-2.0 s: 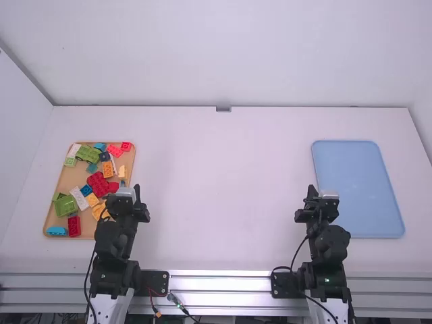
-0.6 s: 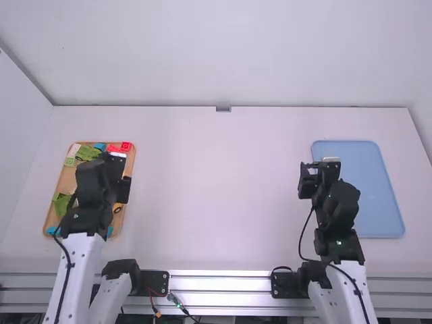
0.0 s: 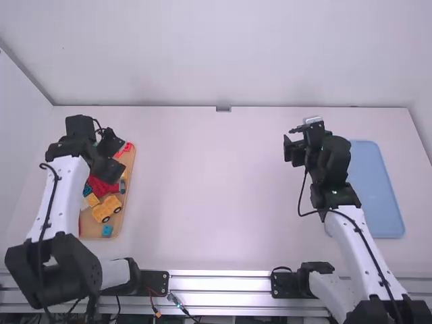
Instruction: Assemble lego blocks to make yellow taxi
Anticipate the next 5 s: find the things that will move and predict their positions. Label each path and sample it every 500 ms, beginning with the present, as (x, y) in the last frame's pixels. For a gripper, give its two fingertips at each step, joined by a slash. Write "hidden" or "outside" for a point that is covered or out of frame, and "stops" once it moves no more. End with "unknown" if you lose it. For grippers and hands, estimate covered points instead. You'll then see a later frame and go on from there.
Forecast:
yellow wheeled car base: (107, 209) (107, 209) (107, 209) (107, 209) (107, 209) (107, 209) (137, 203) (173, 196) (209, 190) (218, 195) (216, 200)
robot's left gripper: (95, 162)/(118, 175) (85, 177)/(105, 191) (97, 192)/(113, 208) (103, 196)/(119, 213) (107, 197)/(120, 212) (110, 201)/(119, 211) (114, 175)/(126, 183) (182, 158)/(189, 171) (219, 181)/(220, 195) (223, 189)/(224, 203) (222, 193)/(224, 208)
robot's right gripper: (284, 135)/(311, 128) (277, 128)/(307, 118) (267, 123)/(297, 111) (267, 124)/(297, 111) (267, 123)/(297, 111) (267, 124)/(297, 111) (267, 124)/(297, 112) (267, 129)/(296, 117) (267, 133)/(295, 121) stops

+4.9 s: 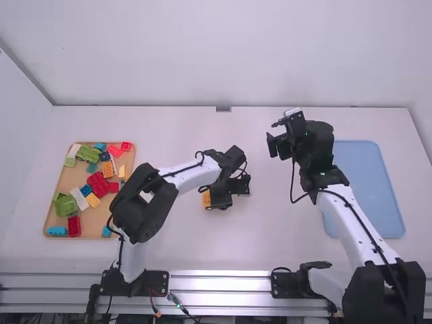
robot's left gripper: (222, 194)/(224, 208) (222, 189)/(225, 213) (223, 176)/(226, 201) (149, 149)/(174, 155) (102, 179)/(129, 169) (73, 202)/(96, 186) (87, 203)/(99, 194) (91, 205)/(102, 197) (93, 207)/(102, 200) (92, 207)/(101, 200) (96, 207)/(102, 202)
robot's right gripper: (267, 133)/(295, 121) (267, 133)/(295, 121) (267, 133)/(295, 121) (267, 133)/(295, 121) (267, 133)/(295, 119) (267, 131)/(296, 118) (267, 131)/(296, 118) (267, 131)/(296, 118) (267, 131)/(296, 118) (267, 131)/(296, 118) (254, 132)/(281, 115)

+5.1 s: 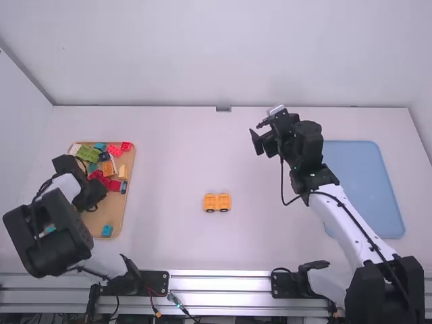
small yellow brick: hidden hidden (202, 136) (208, 137) (214, 137) (217, 138) (235, 144) (252, 178) (250, 186) (248, 194) (246, 202)
robot's left gripper: (96, 201)/(102, 196) (147, 143)/(154, 144) (208, 140)/(210, 145) (218, 143)/(219, 148) (219, 142)/(219, 147) (218, 139)/(220, 150) (213, 144)/(220, 157) (187, 132)/(203, 140) (181, 129)/(199, 135) (181, 132)/(199, 137) (182, 133)/(199, 138)
robot's right gripper: (250, 129)/(277, 113) (232, 132)/(248, 116) (226, 144)/(224, 124) (215, 148)/(212, 131) (213, 143)/(212, 135) (214, 141)/(213, 135) (227, 139)/(231, 137) (245, 170)/(252, 169) (243, 187)/(249, 193) (248, 196)/(249, 203) (249, 199)/(249, 207)

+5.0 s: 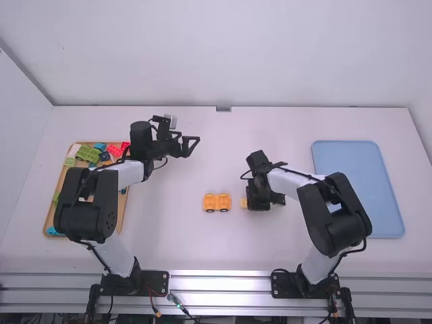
robot's left gripper: (182, 133)/(199, 138) (182, 133)/(199, 139) (182, 133)/(199, 139) (188, 138)/(203, 148) (204, 156)/(208, 178) (210, 173)/(209, 198) (214, 184)/(213, 211) (212, 183)/(213, 209) (212, 183)/(214, 209) (212, 183)/(214, 209) (214, 188)/(216, 213)
robot's right gripper: (249, 199)/(249, 207) (249, 188)/(255, 213) (250, 146)/(278, 155) (266, 160)/(280, 137) (258, 184)/(253, 156) (245, 192)/(245, 165) (246, 203)/(250, 181) (246, 210)/(249, 189) (246, 204)/(246, 192) (245, 202)/(245, 196) (243, 205)/(243, 198)

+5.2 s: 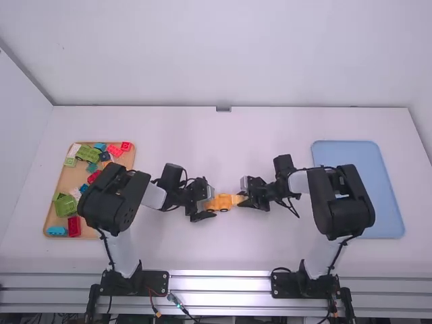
small yellow brick: (238, 199) (227, 200) (224, 199) stops
robot's right gripper: (238, 204)/(237, 196) (226, 205)/(225, 197) (224, 204)/(223, 196) (224, 202)/(223, 195) (223, 204)/(222, 188) (221, 193)/(221, 193) (219, 197)/(219, 197) (220, 196)/(220, 196) (221, 196)/(221, 196) (223, 176)/(233, 151) (228, 174)/(241, 151)

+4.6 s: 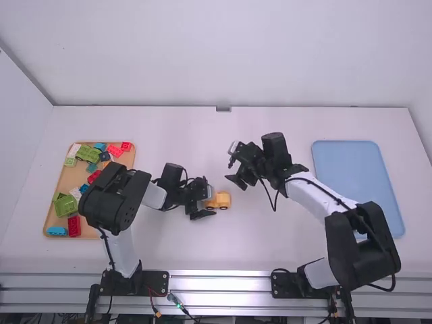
robot's left gripper: (214, 190)/(215, 213) (204, 183)/(208, 206) (147, 156)/(171, 167) (112, 167)/(135, 163) (114, 168)/(131, 165) (112, 172)/(126, 169) (117, 175)/(128, 172) (117, 175)/(127, 173) (113, 173)/(123, 171) (117, 174)/(126, 171) (113, 177)/(123, 174)
robot's right gripper: (225, 176)/(237, 152) (229, 173)/(242, 150) (231, 167)/(247, 146) stops

